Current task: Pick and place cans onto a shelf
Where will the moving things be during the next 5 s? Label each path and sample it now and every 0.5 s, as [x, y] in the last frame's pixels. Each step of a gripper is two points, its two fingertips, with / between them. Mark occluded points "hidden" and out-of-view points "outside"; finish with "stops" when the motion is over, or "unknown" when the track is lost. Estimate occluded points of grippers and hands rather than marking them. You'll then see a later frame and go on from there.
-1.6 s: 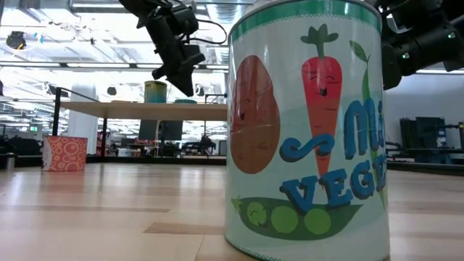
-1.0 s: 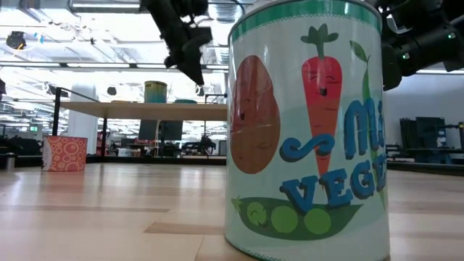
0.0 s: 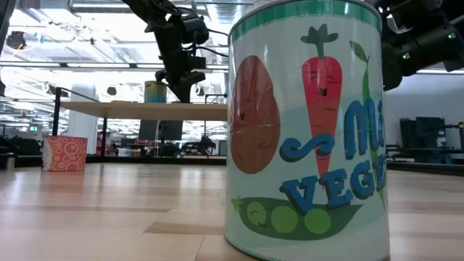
robot's left gripper: [187, 104]/[187, 104] [171, 70]/[171, 70] [158, 84]/[158, 84] [158, 84]/[158, 84] [157, 80]/[157, 80] [159, 60]/[159, 60] [162, 51]/[162, 51] [156, 58]/[156, 58] stops
robot's right gripper: [308, 95]/[307, 95] [308, 95]/[307, 95] [308, 95]/[307, 95] [308, 95]/[307, 95] [308, 95]/[307, 95] [307, 89]/[307, 89] [311, 109]/[311, 109] [304, 132]/[307, 130] [293, 148]/[296, 144] [289, 117]/[289, 117] [241, 34]/[242, 34]

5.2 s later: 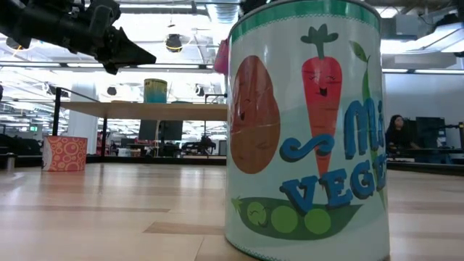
pink and green can: [228, 59] [213, 84] [214, 89] [218, 94] stops
robot's left gripper: [156, 59]/[156, 59] [156, 59]/[156, 59] [157, 64]/[157, 64] [157, 64]/[157, 64] [157, 64]/[157, 64] [157, 64]/[157, 64] [157, 66]/[157, 66] [171, 75]/[171, 75] [181, 80]/[181, 80] stops
robot's right gripper: [226, 45]/[226, 45] [211, 72]/[211, 72] [212, 78]/[212, 78] [213, 86]/[214, 87] [208, 74]/[211, 75] [228, 34]/[228, 34] [243, 59]/[243, 59] [289, 58]/[289, 58] outside outside outside

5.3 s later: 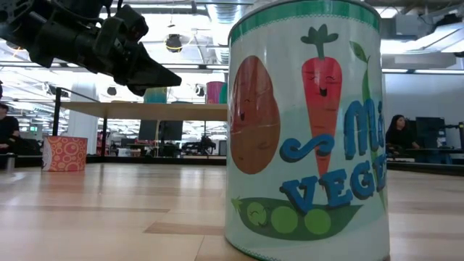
spicy black beans can: hidden hidden [226, 145] [212, 157] stops
short yellow-orange can: [121, 105] [121, 105] [121, 105] [121, 105] [121, 105] [121, 105] [121, 105] [121, 105] [121, 105] [122, 104] [107, 69]
robot's left gripper: [181, 81]/[181, 81] [181, 81]/[181, 81] [178, 75]/[178, 75] [165, 60]/[165, 60] [150, 36]/[150, 36] [119, 61]/[119, 61] [120, 90]/[120, 90] [123, 100]/[124, 102] [125, 107]/[126, 110] [125, 106]/[125, 107] [114, 66]/[114, 66]
robot's right gripper: outside [316, 114]/[316, 114] [238, 139]/[239, 140] [219, 132]/[222, 134] [261, 57]/[261, 58] [300, 51]/[299, 52] [302, 54]/[301, 54] [298, 70]/[297, 70] [295, 72]/[294, 73] stops

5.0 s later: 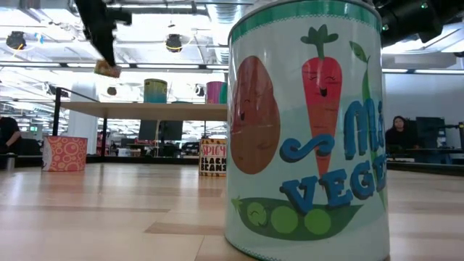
short yellow-orange can: [107, 69] [155, 51] [176, 97] stops
robot's left gripper: [114, 66]/[114, 66] [159, 43]/[159, 43] [181, 95]/[181, 95] [182, 96]/[182, 96] [183, 96]/[183, 96] [185, 95]/[185, 95] [184, 96]/[185, 96] [188, 73]/[189, 73] [142, 66]/[142, 66] [96, 115]/[96, 115] [68, 139]/[69, 141]
robot's right gripper: [295, 72]/[295, 73] [294, 72]/[294, 72] [295, 73]/[295, 73] [295, 72]/[295, 73] [295, 72]/[294, 72] [295, 72]/[294, 72] [295, 72]/[295, 73] [294, 72]/[294, 72] [305, 69]/[304, 69] [316, 68]/[315, 69] [316, 67]/[315, 67]

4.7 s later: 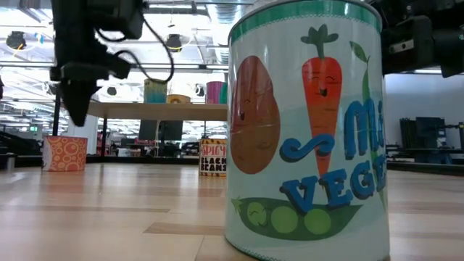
red can with ring pattern: [65, 154] [68, 144] [90, 95] [117, 53] [119, 69] [121, 86] [123, 97] [125, 99] stops
robot's left gripper: [79, 125]/[81, 127] [66, 146]/[67, 149] [91, 69]/[91, 69] [125, 48]/[125, 48] [130, 82]/[130, 82] [132, 88]/[132, 88] [131, 88]/[131, 88] [134, 93]/[134, 93] [131, 92]/[133, 92] [130, 55]/[130, 55] [143, 52]/[143, 52]
robot's right gripper: [316, 67]/[316, 68] [316, 67]/[315, 68] [316, 68]/[315, 68] [313, 71]/[312, 71] [313, 71]/[312, 71] [313, 71]/[312, 71] [313, 71]/[312, 71] [313, 71]/[312, 71] [313, 71]/[312, 71] [310, 61]/[310, 61] [311, 50]/[309, 52]

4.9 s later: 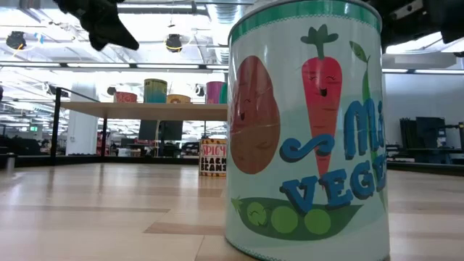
spicy black beans can: [213, 157] [213, 157] [213, 157] [215, 157] [179, 111] [127, 77] [105, 82] [110, 91] [113, 93] [115, 93] [116, 96]
robot's left gripper: [138, 48]/[138, 48] [162, 67]/[162, 67] [198, 112]/[197, 111] [222, 145]/[222, 148] [201, 111]/[201, 111] [125, 56]/[125, 56] [120, 75]/[120, 75] [122, 87]/[122, 87] [125, 87]/[125, 87] [126, 86]/[126, 86] [127, 90]/[127, 90]
robot's right gripper: [313, 49]/[311, 51] [313, 59]/[306, 66] [316, 62]/[306, 71] [308, 69]/[301, 75] [307, 69]/[301, 74] [305, 64]/[299, 68] stops

